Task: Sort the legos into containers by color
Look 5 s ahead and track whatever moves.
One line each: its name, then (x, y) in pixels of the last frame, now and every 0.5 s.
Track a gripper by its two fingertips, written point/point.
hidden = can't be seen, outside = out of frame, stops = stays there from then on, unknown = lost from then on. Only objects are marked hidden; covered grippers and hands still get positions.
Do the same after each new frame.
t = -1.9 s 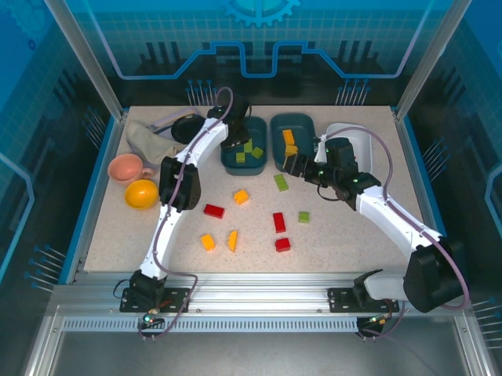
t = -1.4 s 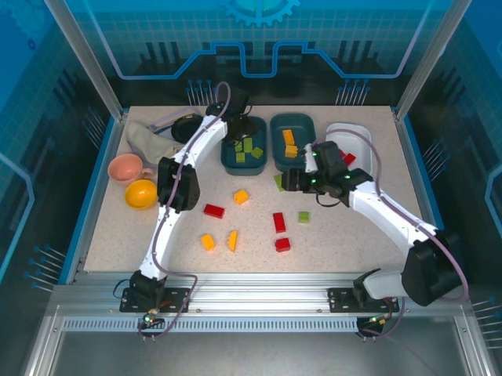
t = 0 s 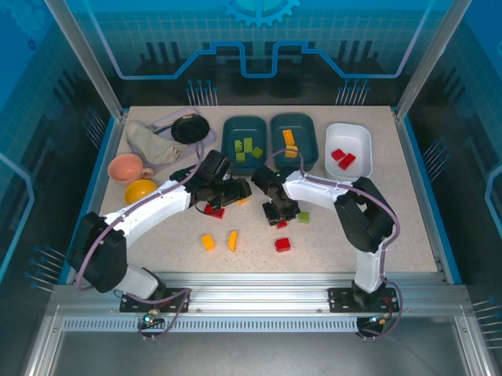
long red lego brick: (281, 219) (317, 183) (345, 154) (351, 138) (341, 143) hidden (341, 143) stops
orange lego brick: (208, 242) (208, 242) (208, 242) (208, 242) (208, 242) (208, 242) (208, 242) (208, 242) (208, 242) (212, 240) (228, 221)
robot's left gripper: (229, 202)/(247, 194) (253, 188)/(270, 181) (270, 179)/(287, 172) (270, 178)/(288, 172) (269, 179)/(286, 173) (249, 185)/(267, 178) (208, 204)/(225, 192) (202, 213)/(217, 198) (198, 243)/(217, 230) (207, 245)/(217, 239) (225, 214)/(232, 209)
robot's right gripper: (276, 222)/(284, 220) (309, 181)/(318, 182) (340, 152)/(348, 156) (346, 136)/(351, 141) (339, 136)/(347, 147) (323, 132)/(336, 141) (280, 203)/(295, 201) (274, 202)/(289, 199) (265, 210)/(278, 207) (264, 211)/(277, 207) (295, 176)/(309, 178)

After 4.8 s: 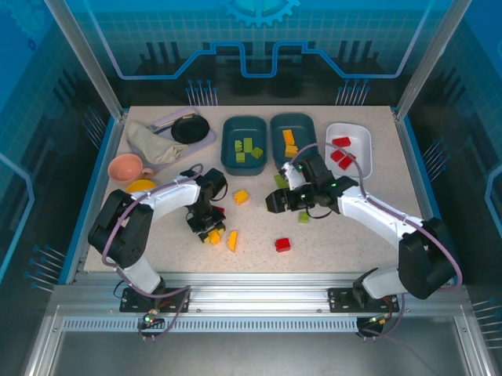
orange lego brick: (214, 237) (248, 198) (283, 160) (290, 158) stops
stepped red lego brick: (282, 245) (282, 245) (282, 245) (282, 245) (282, 245) (282, 245) (283, 245) (293, 236) (329, 193) (351, 169) (351, 171)
robot's left gripper: (210, 240)/(218, 236) (249, 177)/(257, 172) (282, 150)/(289, 147) (285, 154)/(299, 147) (248, 156)/(263, 146) (212, 208)/(228, 198) (214, 214)/(231, 206) (222, 212)/(238, 205) (248, 185)/(264, 178) (264, 179)/(281, 172) (262, 182)/(279, 175)
robot's right gripper: (267, 205)/(280, 203) (313, 159)/(327, 166) (313, 155)/(327, 164) (313, 158)/(327, 165) (281, 183)/(298, 180) (277, 242)/(296, 232) (274, 252)/(293, 245) (280, 245)/(291, 241) (317, 182)/(329, 183) (346, 168)/(356, 171) (342, 169)/(359, 173)

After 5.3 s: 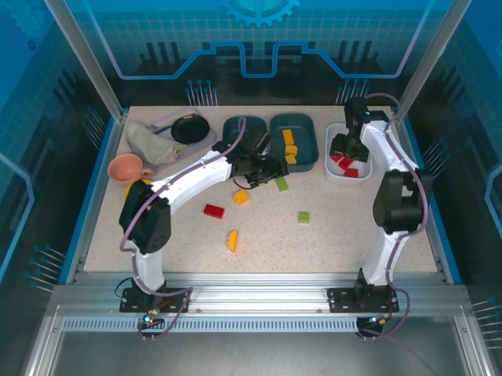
long green lego brick: (281, 183) (281, 183) (280, 183) (277, 184) (276, 185) (272, 174) (266, 168) (259, 166) (253, 163) hidden hidden
robot's left gripper: (267, 182)/(284, 175) (274, 185)/(291, 180) (270, 187)/(286, 183) (271, 188)/(280, 186) (270, 189)/(277, 188) (267, 182)/(273, 181) (250, 161)/(256, 158) (251, 164)/(256, 159) (247, 165)/(258, 156) (218, 159)/(234, 147) (189, 214)/(206, 202)
robot's right gripper: (336, 155)/(355, 159) (318, 183)/(338, 185) (316, 186)/(336, 188) (315, 187)/(335, 188) (313, 187)/(332, 189) (310, 186)/(329, 187) (293, 168)/(309, 169) (289, 170)/(305, 171) (285, 172)/(301, 173) (254, 192)/(272, 184) (233, 204)/(251, 193)

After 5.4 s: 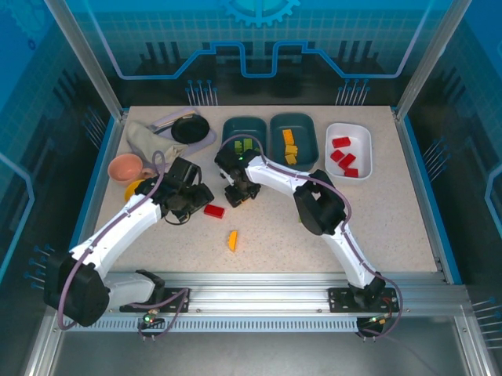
chunky orange lego brick: (243, 197) hidden (296, 136) (301, 141) stops
robot's left gripper: (191, 210)/(207, 199) (215, 194)/(232, 186) (244, 173)/(260, 166) (248, 173)/(264, 166) (246, 174)/(263, 167) (230, 184)/(247, 176) (240, 198)/(257, 192) (286, 210)/(305, 209) (292, 221)/(306, 223) (291, 215)/(299, 216) (257, 160)/(264, 158)
robot's right gripper: (237, 203)/(247, 195) (261, 166)/(272, 163) (292, 133)/(301, 137) (300, 138)/(305, 145) (295, 129)/(304, 142) (297, 118)/(312, 128) (307, 193)/(326, 196) (324, 213)/(344, 215) (331, 216)/(352, 216) (330, 216)/(350, 216) (295, 203)/(312, 202)

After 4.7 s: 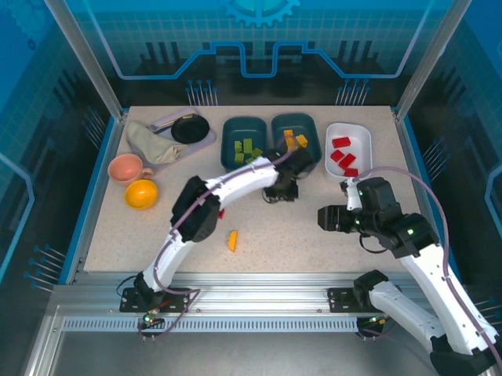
long red lego brick: (214, 211) (214, 211) (214, 211) (214, 211) (214, 211) (214, 211) hidden hidden hidden hidden (355, 145)
robot's left gripper: (278, 200)/(285, 200) (254, 144)/(260, 140) (251, 136)/(256, 131) (250, 136)/(259, 127) (210, 169)/(222, 156) (170, 242)/(183, 224) (174, 253)/(183, 232) (177, 249)/(185, 229) (210, 204)/(223, 188) (260, 172)/(275, 161) (271, 167)/(286, 157)
robot's right gripper: (320, 215)/(339, 214) (284, 187)/(300, 187) (277, 160)/(293, 163) (276, 165)/(291, 167) (240, 204)/(255, 193) (219, 221)/(233, 206) (214, 219)/(226, 206) (217, 215)/(222, 210) (264, 165)/(271, 162) (343, 150)/(350, 151) (351, 147)/(358, 147)

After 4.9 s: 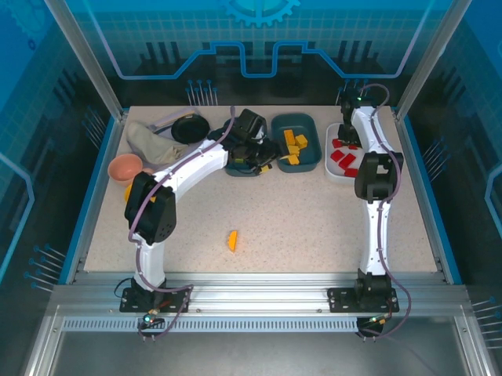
curved orange lego piece: (232, 240) (232, 240) (232, 240) (232, 240) (232, 240) (232, 240) (253, 214) (274, 188) (302, 145) (305, 154) (304, 154)
robot's left gripper: (271, 167)/(286, 157) (270, 169)/(285, 159) (256, 173)/(273, 163) (200, 196)/(218, 184) (186, 202)/(204, 190) (185, 206)/(202, 194) (183, 210)/(201, 197) (216, 194)/(233, 183) (259, 167)/(276, 158) (265, 161)/(281, 153) (245, 165)/(269, 153)
robot's right gripper: (350, 147)/(357, 147) (347, 146)/(361, 148) (338, 128)/(352, 131) (250, 207)/(265, 199) (227, 229)/(243, 226) (225, 245)/(242, 242) (231, 244)/(237, 243) (270, 191)/(275, 191) (299, 147)/(304, 147) (300, 157)/(311, 156) (298, 138)/(326, 137)

